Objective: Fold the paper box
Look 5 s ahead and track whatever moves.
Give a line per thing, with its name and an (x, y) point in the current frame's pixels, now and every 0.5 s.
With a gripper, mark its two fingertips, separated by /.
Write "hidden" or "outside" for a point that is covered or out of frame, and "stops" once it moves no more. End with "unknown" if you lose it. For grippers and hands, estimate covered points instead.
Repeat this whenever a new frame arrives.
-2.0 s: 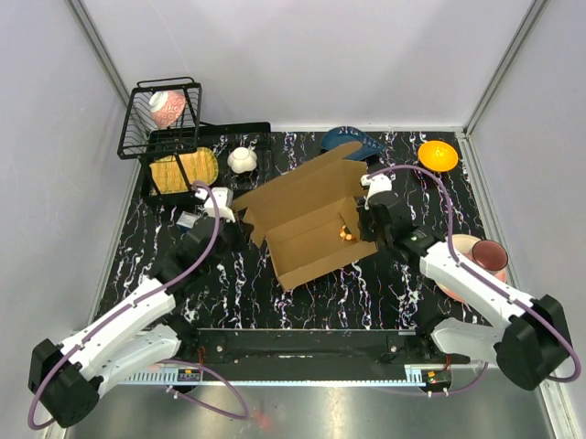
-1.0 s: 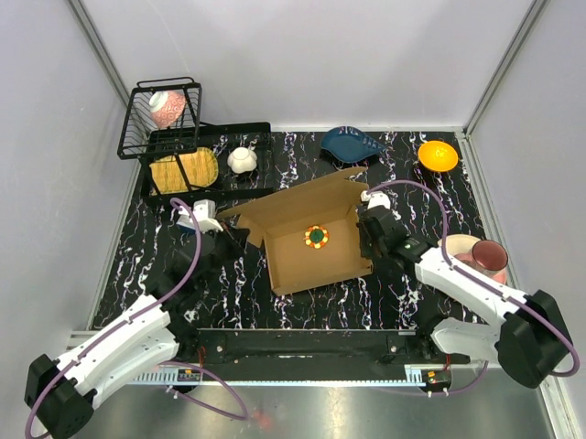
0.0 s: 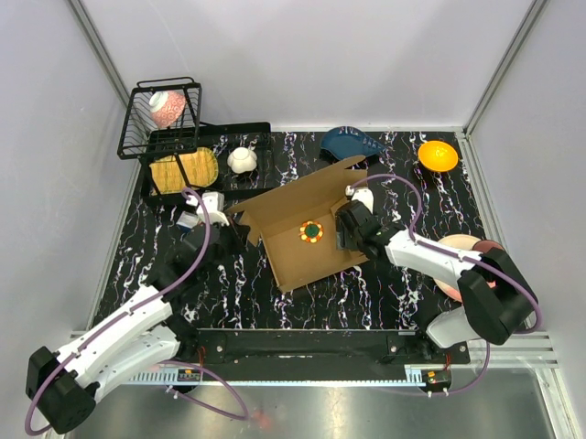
orange and green flower toy: (311, 231) (311, 230) (310, 229) (309, 230) (304, 230) (300, 230) (299, 230) (298, 229) (297, 227) (294, 227) (297, 232)
robot's right gripper: (342, 239)/(362, 237) (338, 222)/(363, 222) (339, 226)/(358, 225) (352, 225)/(360, 224) (347, 228)/(352, 227) (347, 228)/(347, 228) (342, 231)/(349, 230) (340, 225)/(356, 224) (337, 223)/(351, 222) (340, 223)/(340, 223) (337, 242)/(345, 242)

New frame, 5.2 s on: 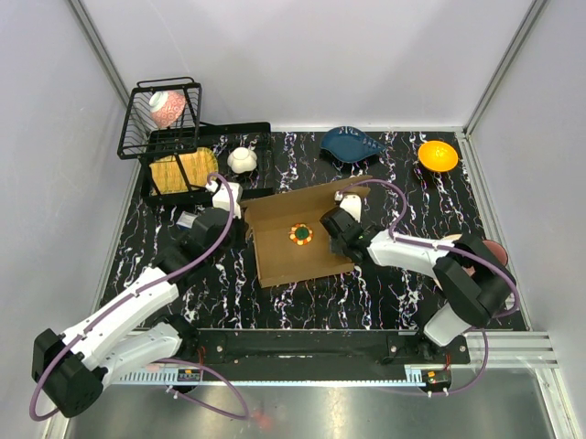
robot's left gripper: (247, 225)/(247, 225) (247, 225)/(247, 225) (247, 226)/(247, 226) (248, 226)/(248, 226) (248, 227)/(248, 227) (248, 228)/(248, 228) (248, 229)/(248, 229) (248, 229)/(248, 229) (251, 224)/(251, 224) (251, 214)/(251, 214) (255, 213)/(255, 213)
robot's right gripper: (335, 242)/(347, 242) (346, 250)/(346, 250) (338, 258)/(355, 257) (333, 236)/(363, 235) (361, 219)/(391, 217) (353, 210)/(380, 204) (344, 196)/(370, 187) (354, 192)/(361, 190) (358, 198)/(358, 198) (357, 209)/(357, 209) (357, 212)/(357, 212)

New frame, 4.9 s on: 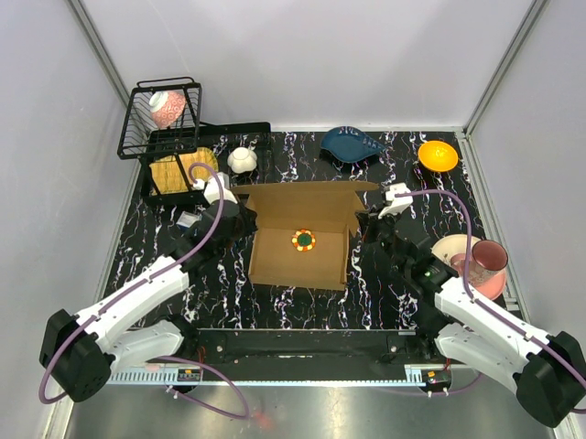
brown cardboard box: (302, 233) (301, 236) (295, 240) (290, 241) (287, 242) stops
orange and green flower toy: (303, 241) (303, 241) (299, 241) (294, 239) (291, 239) (290, 239) (287, 237) (290, 232) (291, 234) (292, 235) hidden
robot's left gripper: (255, 213)/(255, 213) (255, 216)/(255, 216) (249, 223)/(249, 223) (246, 221)/(246, 221) (243, 223)/(243, 223) (243, 224)/(243, 224) (239, 227)/(239, 227) (240, 234)/(240, 234) stops
robot's right gripper: (357, 212)/(357, 212) (355, 215)/(355, 215) (350, 222)/(350, 222) (342, 219)/(342, 219) (338, 220)/(338, 220) (335, 219)/(335, 219) (331, 224)/(331, 224) (326, 261)/(332, 263) (335, 267)/(351, 273) (350, 232)/(368, 233) (297, 202)/(321, 196)

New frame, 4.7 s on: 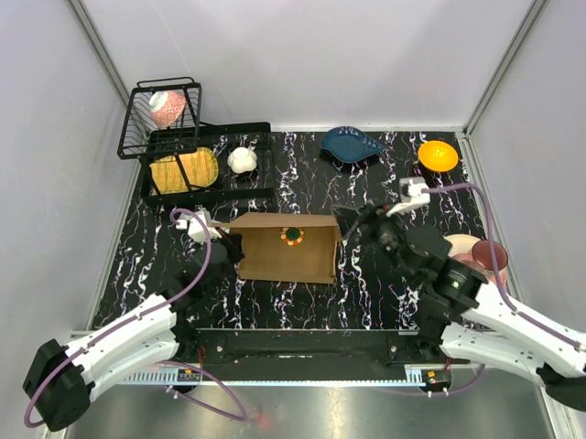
brown cardboard box: (287, 247) (284, 241) (282, 237) (282, 238) (285, 239) (288, 238) (291, 238) (296, 239) (299, 235) (296, 227) (296, 226)
robot's left gripper: (239, 236)/(239, 236) (234, 246)/(237, 245) (214, 253)/(224, 250) (202, 240)/(214, 236) (212, 231)/(224, 226) (213, 230)/(226, 226) (228, 229)/(240, 226) (238, 231)/(248, 228) (235, 235)/(245, 231) stops
robot's right gripper: (332, 205)/(354, 203) (296, 229)/(317, 222) (296, 241)/(316, 234) (296, 242)/(316, 235) (299, 243)/(319, 237) (301, 244)/(321, 238) (303, 246)/(323, 239) (327, 247)/(351, 244) (372, 250)/(379, 252) (363, 262)/(366, 265) (365, 235)/(375, 240)

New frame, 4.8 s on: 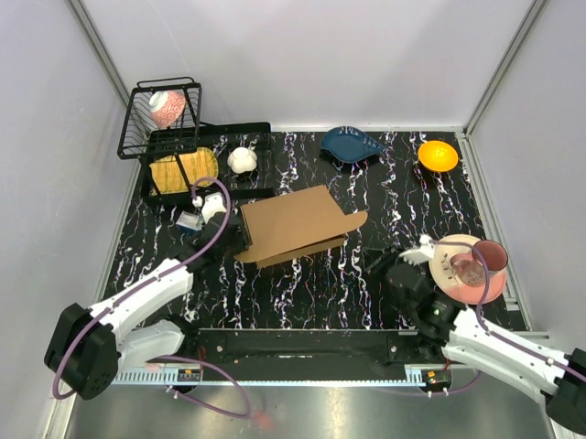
brown cardboard box: (296, 226) (296, 226) (295, 226) (293, 226) (291, 228) (287, 231) (289, 232) (293, 233) (296, 234) (300, 235) (305, 237)
robot's left gripper: (232, 239)/(243, 236) (230, 236)/(242, 233) (229, 236)/(241, 233) (229, 238)/(240, 234) (228, 240)/(239, 237) (223, 249)/(235, 246) (228, 241)/(239, 238) (230, 240)/(242, 237) stops
robot's right gripper: (364, 249)/(369, 252) (370, 192)/(398, 201) (339, 195)/(365, 197) (337, 209)/(348, 210) (336, 215)/(344, 216) (330, 217)/(335, 220) (324, 228)/(333, 234) (328, 231)/(341, 235) (327, 233)/(341, 236) (328, 234)/(346, 238) (338, 239)/(359, 245)

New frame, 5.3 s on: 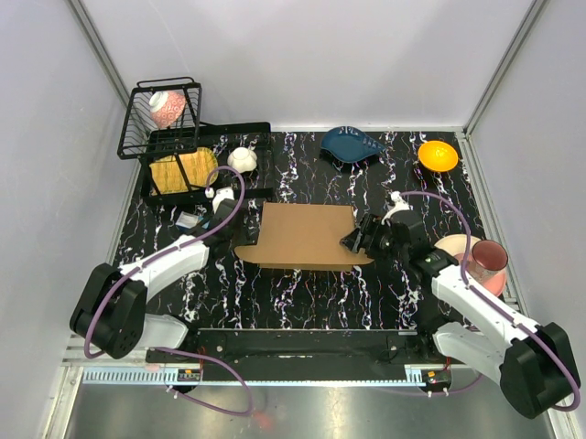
brown cardboard box: (305, 237) (298, 238) (296, 237) (296, 237) (295, 238) (299, 240) (299, 240) (301, 244) stops
robot's left gripper: (235, 239)/(246, 236) (232, 237)/(244, 234) (230, 238)/(242, 235) (231, 238)/(242, 235) (230, 239)/(241, 236) (234, 239)/(245, 236) (234, 233)/(245, 229) (246, 236)/(255, 232) (250, 240)/(259, 237) (235, 226)/(247, 221) (265, 234)/(273, 231)
robot's right gripper: (342, 241)/(360, 246) (337, 242)/(347, 246) (336, 242)/(344, 246) (337, 243)/(343, 248) (335, 246)/(342, 253) (345, 243)/(364, 252) (344, 247)/(362, 253) (341, 247)/(358, 252) (346, 253)/(365, 259) (345, 215)/(354, 216) (324, 244)/(324, 244)

